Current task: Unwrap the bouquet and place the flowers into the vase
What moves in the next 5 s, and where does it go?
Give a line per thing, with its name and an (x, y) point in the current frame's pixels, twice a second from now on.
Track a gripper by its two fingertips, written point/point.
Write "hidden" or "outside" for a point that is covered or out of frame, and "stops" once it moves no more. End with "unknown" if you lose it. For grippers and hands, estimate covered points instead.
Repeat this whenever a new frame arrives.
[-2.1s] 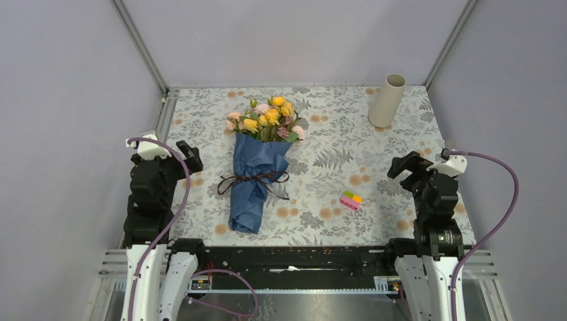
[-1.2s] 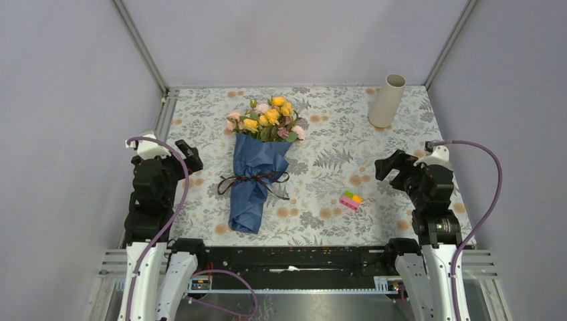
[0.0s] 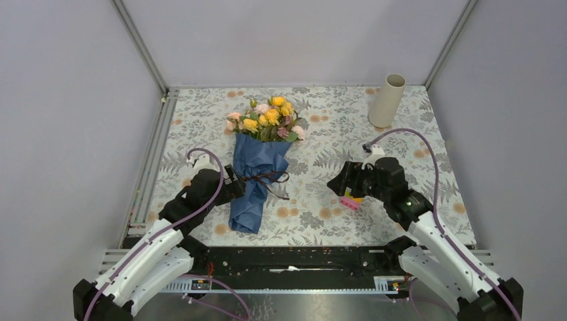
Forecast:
robot's left gripper: (222, 192)/(244, 184) (241, 197)/(260, 190) (256, 197)/(277, 191) (226, 185)/(248, 175) (228, 208)/(245, 198) (238, 206)/(251, 198) (233, 197)/(244, 190) (225, 191)/(236, 184) (222, 201)/(231, 195) stops
robot's right gripper: (328, 184)/(345, 183) (314, 186)/(330, 183) (317, 185)/(333, 183) (312, 192)/(328, 185) (309, 193)/(325, 186) (307, 192)/(324, 185) (298, 199)/(314, 191) stops

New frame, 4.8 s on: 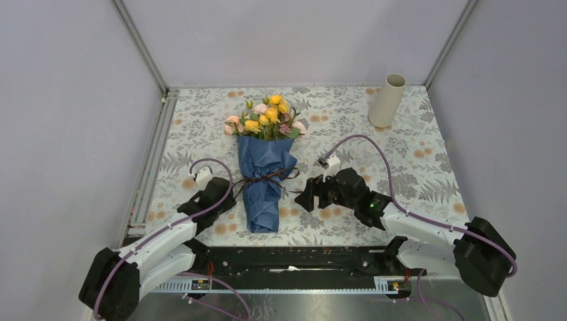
robot's left gripper: (224, 201)/(231, 197) (227, 198)/(230, 197) (233, 179)/(233, 179) (228, 188)/(232, 185) (225, 191)/(231, 187) (225, 192)/(231, 188) (226, 192)/(232, 189) (226, 196)/(232, 193) (227, 197)/(231, 195) (229, 195)/(229, 195) (227, 166)/(227, 166)
robot's right gripper: (295, 199)/(310, 192) (297, 199)/(311, 192) (294, 201)/(309, 192) (286, 198)/(300, 188) (281, 198)/(292, 189) (286, 196)/(296, 188) (291, 192)/(291, 191) stops

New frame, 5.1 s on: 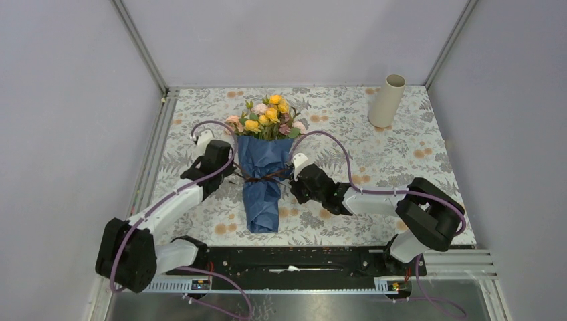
robot's left gripper: (227, 165)/(227, 165) (229, 164)/(230, 164) (213, 166)/(235, 155) (215, 191)/(232, 180) (225, 190)/(235, 182) (228, 188)/(235, 183) (230, 186)/(234, 183) (230, 187)/(234, 183) (230, 186)/(235, 181) (234, 182)/(235, 182) (231, 178)/(232, 178)

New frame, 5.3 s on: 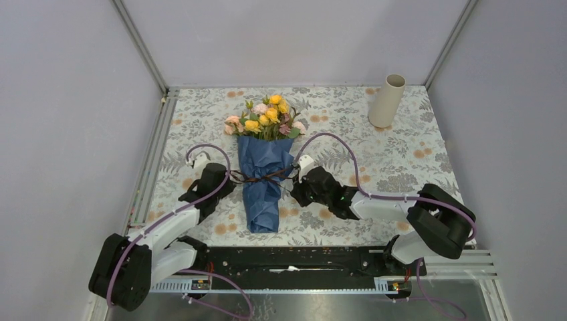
robot's left gripper: (230, 182)/(230, 181) (230, 187)/(237, 183) (234, 184)/(240, 179) (237, 186)/(242, 180) (237, 188)/(242, 180) (238, 188)/(243, 181) (241, 186)/(241, 185) (235, 185)/(235, 185) (233, 187)/(233, 187) stops
robot's right gripper: (291, 193)/(292, 193) (293, 196)/(293, 195) (293, 196)/(293, 195) (293, 196)/(294, 196) (293, 196)/(294, 196) (293, 196)/(294, 196) (293, 196)/(294, 196) (298, 196)/(298, 196) (302, 192)/(302, 192) (306, 189)/(306, 189) (309, 188)/(309, 188)

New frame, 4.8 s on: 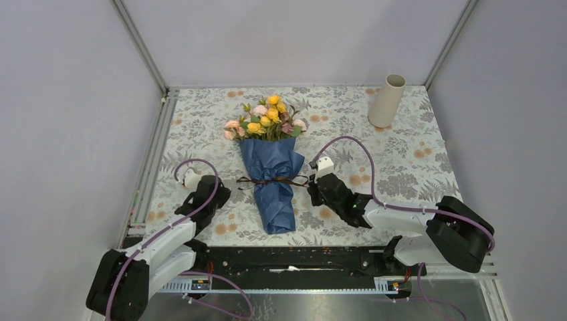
dark brown ribbon: (273, 181) (275, 181) (277, 180) (284, 178) (289, 176) stops
robot's left gripper: (227, 190)/(227, 189) (232, 185)/(242, 180) (241, 187)/(253, 186) (253, 185)/(264, 188) (260, 186)/(269, 190) (258, 188)/(265, 190) (258, 188)/(266, 191) (262, 188)/(269, 191) (266, 191)/(266, 191) (263, 187)/(263, 187) (258, 187)/(259, 187)
robot's right gripper: (309, 189)/(309, 189) (309, 189)/(309, 189) (311, 185)/(311, 185) (321, 176)/(321, 176) (320, 170)/(320, 170) (320, 169)/(320, 169) (319, 168)/(319, 168) (319, 168)/(319, 168) (319, 168)/(319, 168) (323, 168)/(323, 168) (328, 165)/(328, 165)

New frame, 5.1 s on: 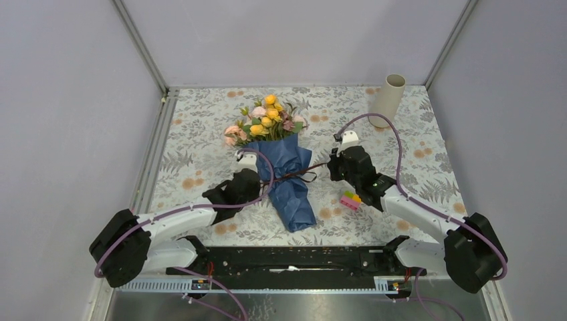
robot's left gripper: (256, 187)/(257, 187) (251, 188)/(252, 189) (244, 186)/(244, 186) (233, 181)/(234, 181) (225, 178)/(226, 178) (219, 175)/(219, 175) (212, 175)/(212, 174) (212, 175)/(212, 174) (210, 174)/(210, 174) (207, 174)/(207, 174) (200, 169)/(201, 168)
robot's right gripper: (329, 164)/(329, 164) (333, 165)/(333, 165) (338, 165)/(338, 165) (342, 165)/(342, 165) (352, 166)/(352, 166) (359, 165)/(359, 165) (368, 162)/(368, 162) (368, 163)/(368, 163) (369, 163)/(369, 163) (373, 164)/(373, 164) (382, 161)/(382, 161)

